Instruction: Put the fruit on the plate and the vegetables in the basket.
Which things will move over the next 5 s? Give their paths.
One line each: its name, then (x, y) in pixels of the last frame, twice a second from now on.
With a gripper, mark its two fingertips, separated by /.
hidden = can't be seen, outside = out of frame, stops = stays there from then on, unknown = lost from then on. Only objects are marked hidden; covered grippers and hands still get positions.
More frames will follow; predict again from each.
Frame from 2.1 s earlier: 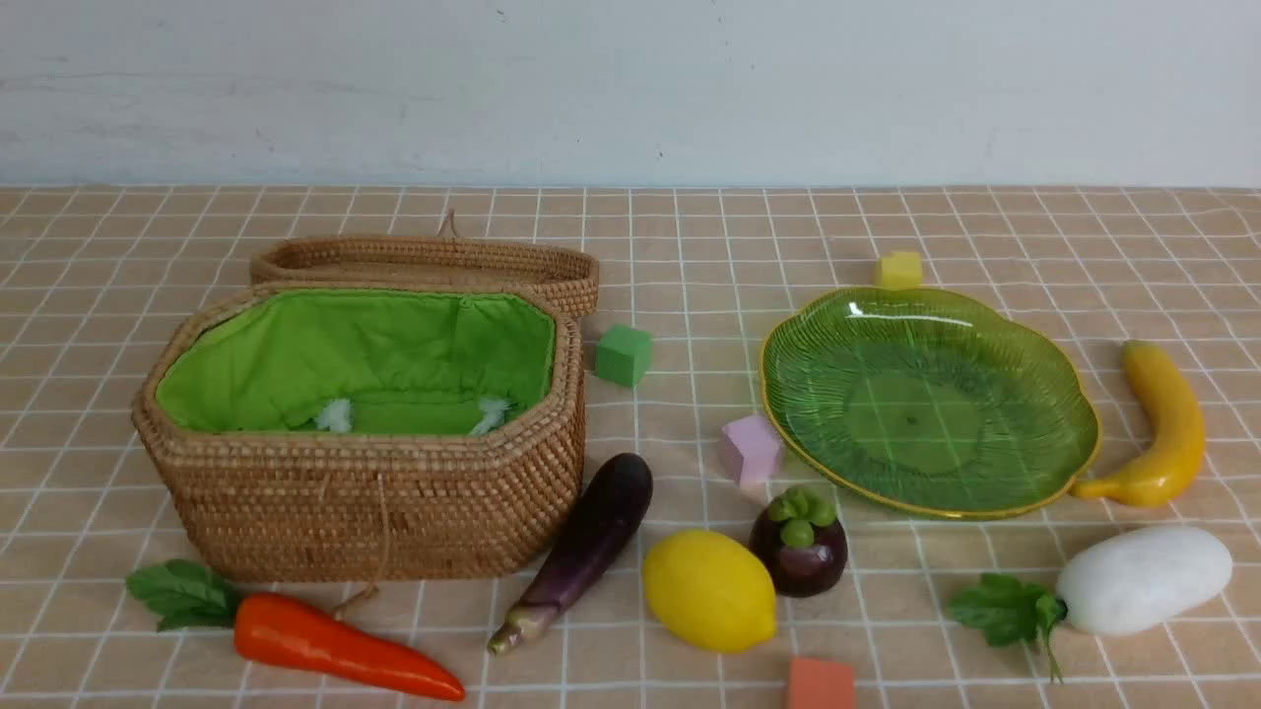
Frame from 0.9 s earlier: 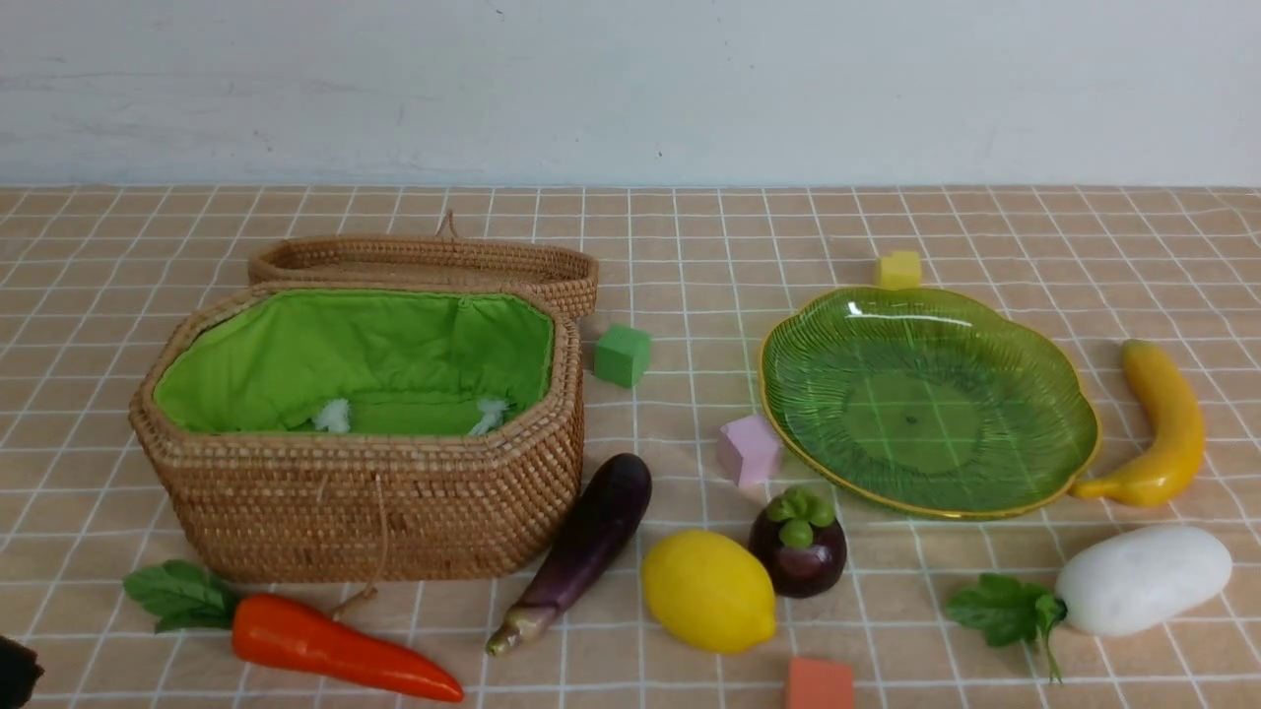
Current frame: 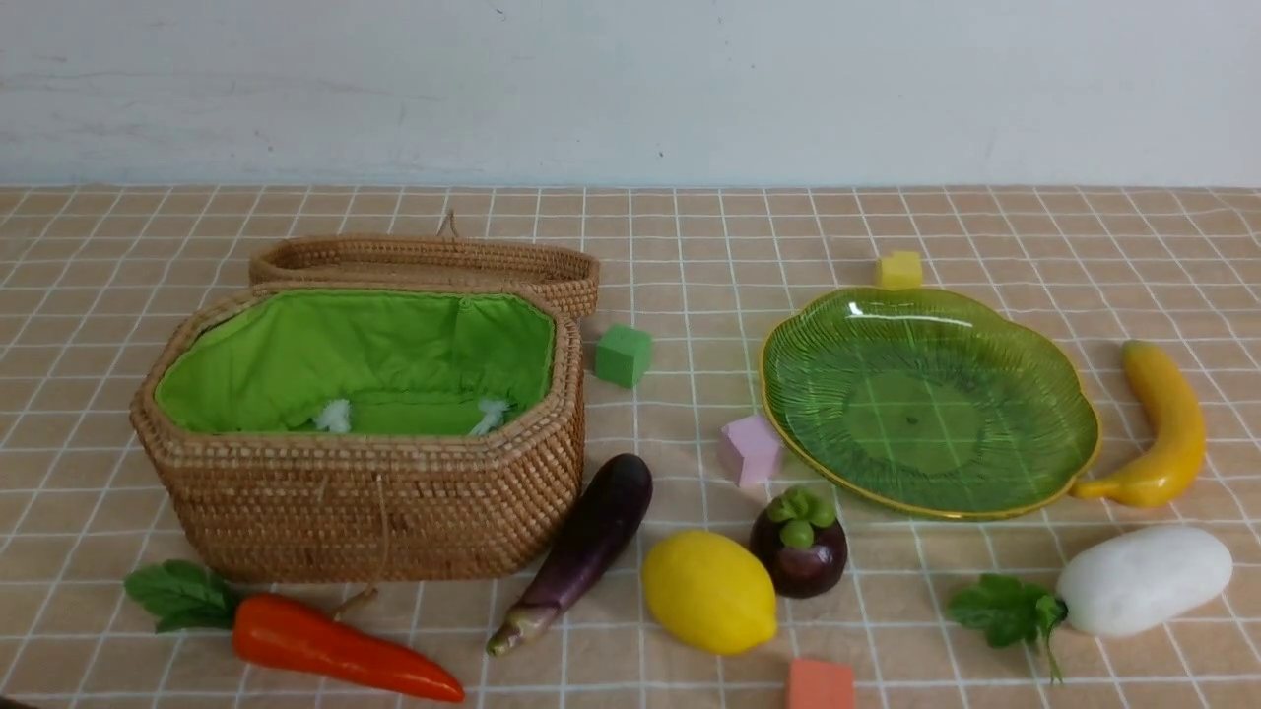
orange carrot with leaves: (296, 630) (296, 630) (296, 638) (272, 662) (173, 634) (244, 313) (384, 410) hidden hidden hidden (380, 410)
yellow lemon: (709, 591) (709, 591) (709, 591) (709, 591) (709, 591) (709, 591) (709, 591) (709, 591) (701, 577) (731, 556) (928, 430)
robot's left gripper: outside (352, 693)/outside (424, 659)/outside (411, 689)/outside (342, 598)/(341, 647) (388, 250)/(401, 286) (475, 269)/(516, 334) (710, 538)/(713, 555) (711, 527)/(696, 628) (704, 545)/(697, 638) (951, 331)/(1010, 404)

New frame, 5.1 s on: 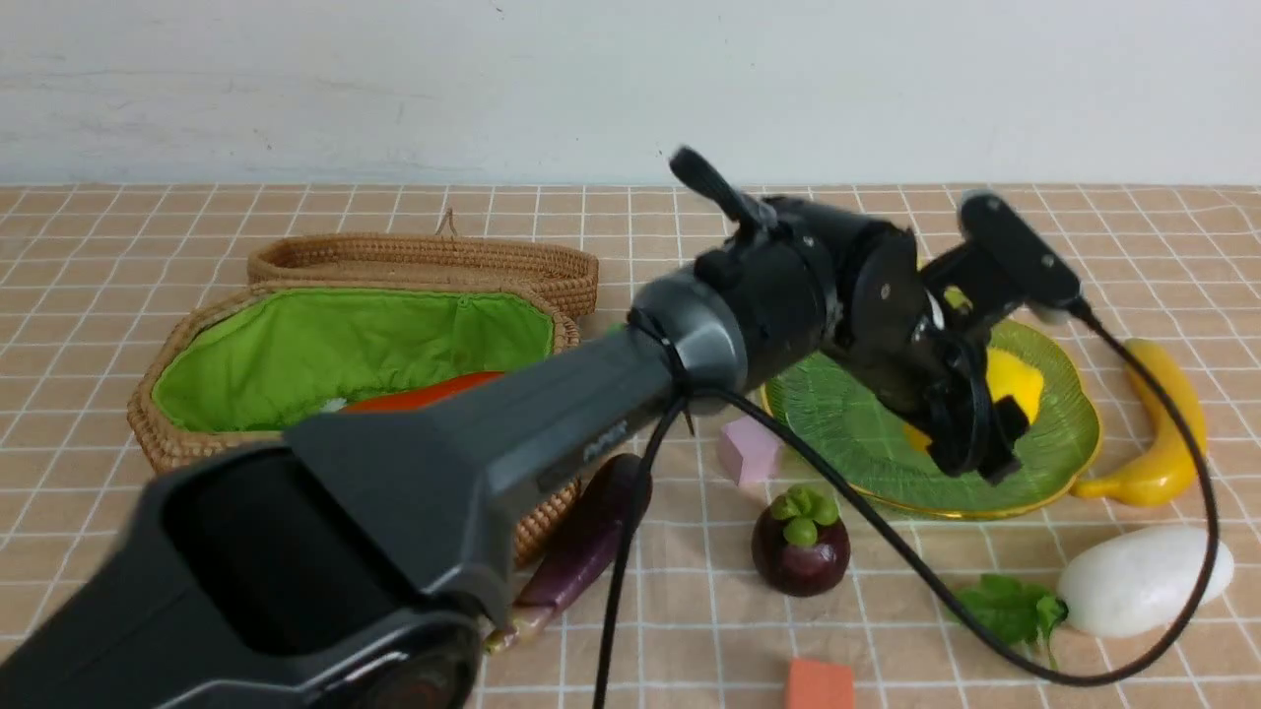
yellow lemon: (975, 400) (983, 333) (956, 358) (939, 366) (942, 339) (935, 352) (927, 366) stops
purple eggplant: (581, 547) (581, 547) (581, 547) (581, 547) (580, 547) (579, 547) (578, 547) (548, 452) (512, 333) (383, 395) (378, 420)
robot's left gripper: (948, 368)/(1004, 438) (930, 357)/(997, 427) (958, 278)/(1027, 341) (935, 324)/(1004, 389) (804, 405)/(804, 405) (625, 441)/(687, 496) (610, 466)/(669, 525) (655, 472)/(697, 512) (637, 260)/(663, 327) (422, 273)/(429, 347) (704, 400)/(729, 440)

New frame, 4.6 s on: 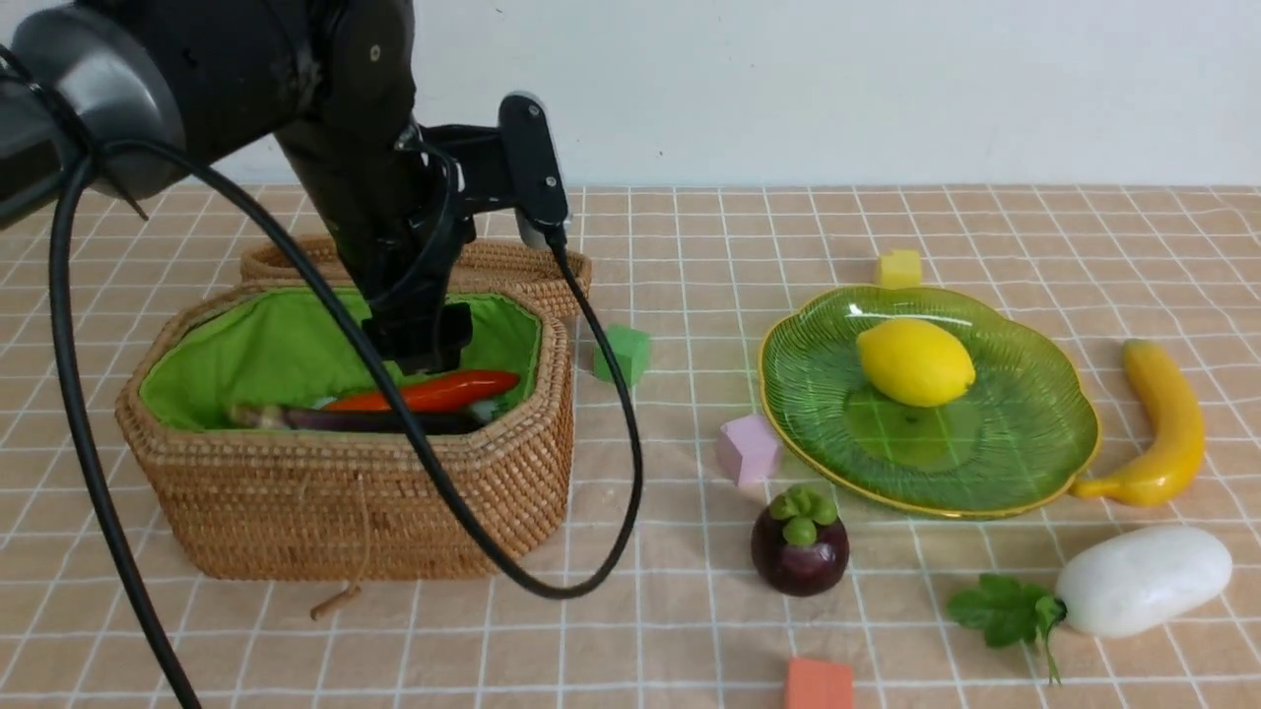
dark purple mangosteen: (798, 544) (798, 544) (798, 544) (762, 548) (838, 483) (916, 427) (948, 410) (981, 394) stops
white radish with leaves: (1107, 589) (1107, 589) (1107, 589) (1107, 589) (1107, 589) (1107, 589) (1107, 589) (1107, 589) (1152, 613) (950, 410) (647, 231)
robot's left gripper: (429, 274)/(442, 363) (751, 457)/(776, 496) (791, 472)/(840, 562) (768, 517)/(808, 592) (894, 340)/(958, 402) (875, 341)/(948, 411) (727, 267)/(727, 267) (350, 523)/(350, 523) (336, 597)/(336, 597) (279, 554)/(279, 554) (90, 525)/(90, 525)
robot's right gripper: outside outside outside outside outside outside (1258, 627)/outside (1135, 551)/(1213, 600) (1084, 567)/(1160, 612) (1104, 467)/(1192, 496) (348, 139)/(412, 78)

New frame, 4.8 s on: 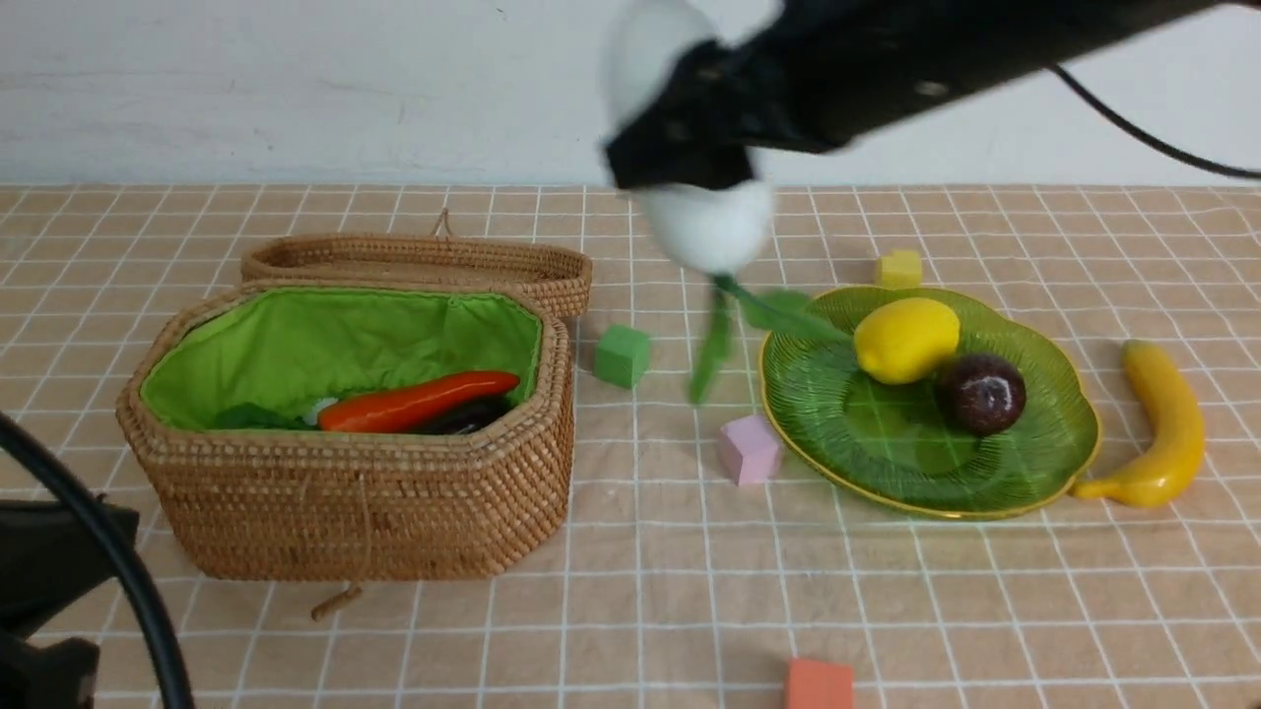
white radish with leaves: (705, 185) (559, 300) (413, 414) (384, 437) stops
yellow banana: (1166, 429) (1166, 429) (1166, 429) (1178, 435) (1193, 443) (1136, 440) (970, 421) (906, 412) stops
robot's left gripper: (118, 532)/(118, 532) (62, 529)/(62, 529) (178, 495)/(178, 495) (242, 510)/(242, 510) (242, 508)/(242, 508) (242, 507)/(243, 509) (241, 508)/(243, 509) (219, 481)/(222, 484) outside outside outside
robot's right gripper: (600, 152)/(668, 120) (289, 293)/(337, 220) (642, 138)/(692, 92) (1232, 291)/outside (1151, 444)/(1216, 465) (1147, 350)/(1197, 352) (901, 352)/(931, 328) (939, 326)/(991, 294) (1239, 479)/(1241, 478) outside outside

